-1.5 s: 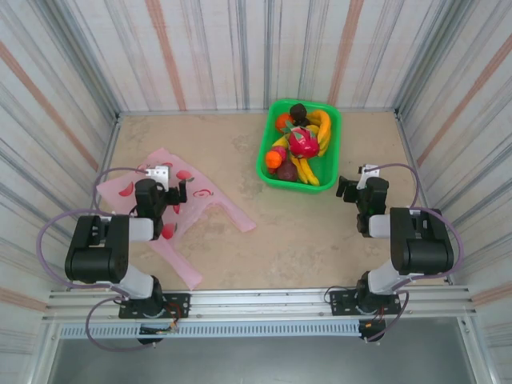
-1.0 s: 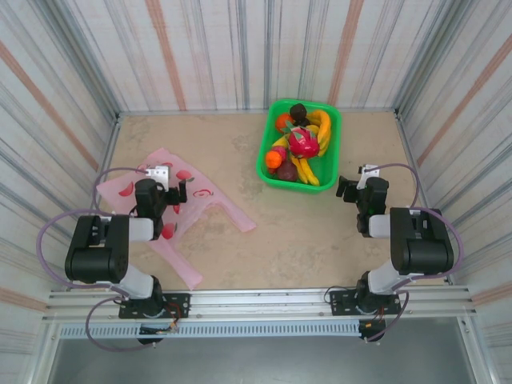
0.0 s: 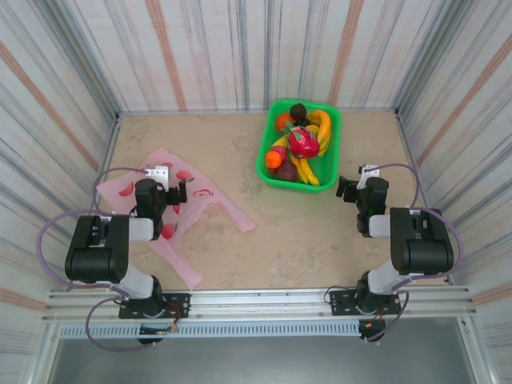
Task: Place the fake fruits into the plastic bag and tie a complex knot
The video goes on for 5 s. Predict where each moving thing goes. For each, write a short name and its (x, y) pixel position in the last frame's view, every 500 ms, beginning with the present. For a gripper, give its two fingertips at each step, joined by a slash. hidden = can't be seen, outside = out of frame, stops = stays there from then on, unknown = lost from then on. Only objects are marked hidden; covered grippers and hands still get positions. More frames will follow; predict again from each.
pink plastic bag: (170, 205) (170, 205) (170, 205) (170, 205) (170, 205) (173, 204) (178, 203) (185, 200) (202, 188) (216, 181) (214, 180)
robot's left gripper: (158, 180)/(184, 181) (148, 164)/(176, 163) (149, 175)/(173, 172) (186, 197)/(209, 207) (181, 206)/(203, 217) (184, 210)/(192, 214) (186, 197)/(186, 197) (186, 182)/(186, 182) (208, 171)/(208, 171) (216, 163)/(216, 163) (216, 163)/(217, 163)
robot's right gripper: (341, 177)/(366, 179) (357, 164)/(385, 170) (356, 156)/(379, 167) (351, 162)/(371, 175) (351, 162)/(372, 175) (351, 163)/(372, 176) (351, 164)/(372, 177) (343, 165)/(365, 177) (322, 175)/(344, 182) (288, 178)/(306, 181) (236, 170)/(253, 171)

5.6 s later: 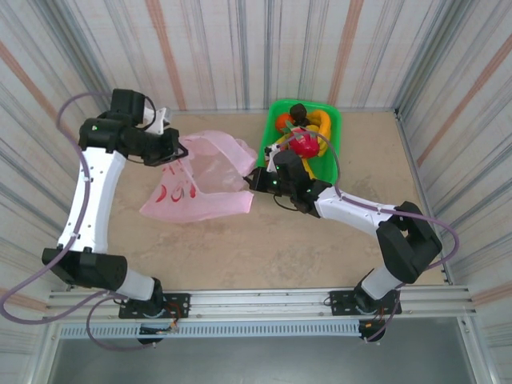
pink plastic bag: (202, 179) (200, 191) (198, 197) (205, 194) (213, 191) (214, 187) (214, 182) (221, 173) (220, 173) (218, 176) (217, 177)
green plastic basket: (300, 146) (300, 146) (300, 146) (300, 146) (300, 146) (300, 146) (300, 146) (300, 146) (300, 146) (306, 151) (317, 158)
red dragon fruit with green leaves: (302, 141) (302, 141) (302, 141) (302, 141) (302, 141) (302, 141) (302, 141) (302, 141) (302, 141) (308, 146) (318, 154)
dark maroon round fruit: hidden hidden (287, 171) (287, 171) (287, 171) (287, 171) (287, 171) (287, 171) (287, 171) (295, 177) (309, 187)
small orange: hidden (273, 159) (273, 159) (273, 159) (273, 159) (273, 159) (273, 159) (273, 159) (273, 159) (280, 166) (293, 177)
robot's left gripper: (187, 154)/(187, 154) (177, 160)/(177, 160) (197, 169)/(197, 169) (200, 166)/(200, 166) (196, 169)/(196, 169) (195, 172)/(195, 172) (197, 162)/(197, 162) (199, 155)/(199, 155) stops
robot's right gripper: (244, 176)/(244, 176) (252, 197)/(253, 197) (261, 199)/(280, 184) (247, 203)/(260, 177) (260, 162)/(260, 162) (272, 158)/(275, 155) (279, 160)/(297, 151) (309, 153)/(334, 156) (302, 145)/(328, 144) (301, 172)/(326, 173) (320, 184)/(347, 186)

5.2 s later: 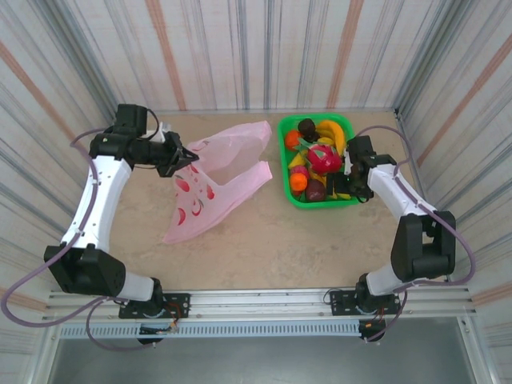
pink plastic bag: (217, 178) (217, 176) (217, 177) (217, 177) (217, 177) (217, 178) (221, 178) (227, 177) (230, 176) (234, 180) (237, 185)
red dragon fruit with green leaves: (322, 157) (322, 158) (322, 158) (322, 158) (322, 157) (321, 156) (335, 137) (326, 151) (296, 178) (276, 182) (264, 174)
robot's left gripper: (197, 159)/(197, 158) (197, 157)/(197, 157) (197, 157)/(197, 157) (197, 157)/(197, 157) (198, 157)/(198, 157) (198, 158)/(198, 158) (200, 158)/(200, 158) (206, 157)/(206, 157) (210, 159)/(210, 159) (215, 162)/(215, 161) (219, 164)/(219, 164)
robot's right gripper: (327, 190)/(355, 192) (319, 158)/(347, 151) (312, 161)/(332, 142) (314, 169)/(330, 149) (314, 171)/(330, 151) (313, 168)/(329, 152) (322, 145)/(345, 133) (319, 166)/(340, 154) (286, 208)/(298, 183) (272, 206)/(283, 183) (264, 198)/(275, 175)

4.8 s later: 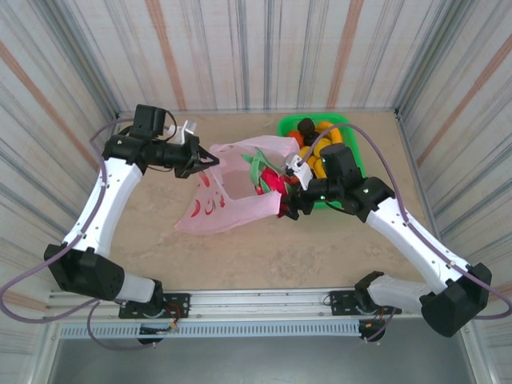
pink plastic bag: (236, 185) (238, 186) (244, 186) (249, 189) (253, 191) (256, 193) (259, 195) (258, 193) (256, 191) stops
red dragon fruit with green leaves: (269, 179) (258, 167) (250, 176) (258, 181) hidden hidden hidden hidden hidden hidden hidden
robot's left gripper: (218, 163)/(218, 162) (221, 165)/(221, 165) (225, 160)/(225, 160) (234, 159)/(234, 159) (247, 173)/(248, 173) (248, 166)/(248, 166) (248, 167)/(248, 167) (237, 166)/(237, 166) (231, 169)/(231, 168) (222, 165)/(222, 164) (222, 166)/(222, 166)
robot's right gripper: (270, 206)/(282, 184) (256, 191)/(268, 168) (250, 203)/(261, 180) (257, 211)/(269, 190) (258, 200)/(272, 182) (257, 198)/(273, 180) (256, 192)/(273, 174) (278, 191)/(298, 176) (290, 197)/(311, 184) (319, 182)/(344, 178) (316, 173)/(339, 178)

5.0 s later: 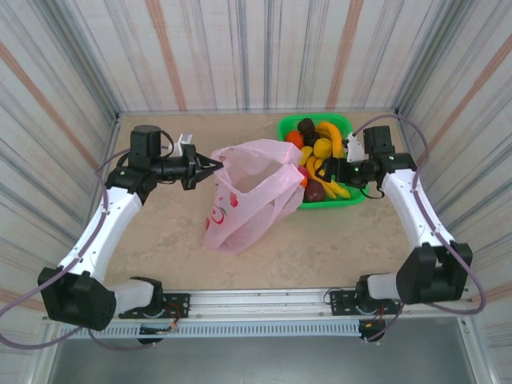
dark maroon round fruit: (314, 191) (314, 191) (314, 191) (315, 191) (318, 189) (321, 187) (325, 183) (334, 176) (329, 177) (308, 181) (284, 181)
small orange: (298, 182) (298, 182) hidden hidden hidden hidden (305, 185) (316, 194) stops
robot's right gripper: (316, 174)/(339, 178) (311, 182)/(336, 184) (303, 192)/(328, 191) (305, 195)/(325, 193) (305, 194)/(324, 192) (307, 189)/(325, 186) (316, 181)/(336, 180) (327, 173)/(346, 173) (320, 180)/(337, 178) (299, 188)/(312, 183) (278, 187)/(289, 180)

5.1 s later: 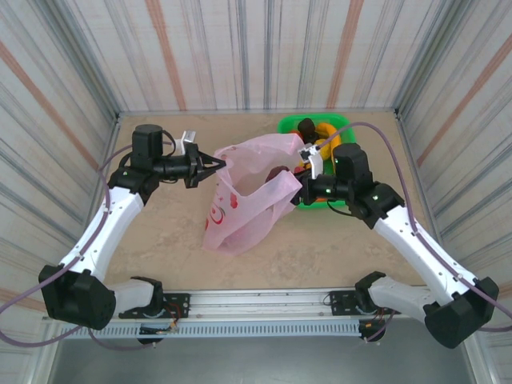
dark maroon round fruit: (278, 181) (262, 185) (251, 192) (249, 198) hidden hidden hidden hidden hidden hidden hidden
robot's right gripper: (274, 188)/(286, 181) (256, 193)/(268, 185) (244, 202)/(256, 194) (242, 201)/(257, 192) (243, 200)/(260, 191) (255, 198)/(274, 189) (278, 203)/(300, 193) (295, 205)/(320, 195) (318, 188)/(345, 186) (313, 180)/(339, 181) (302, 174)/(323, 176)

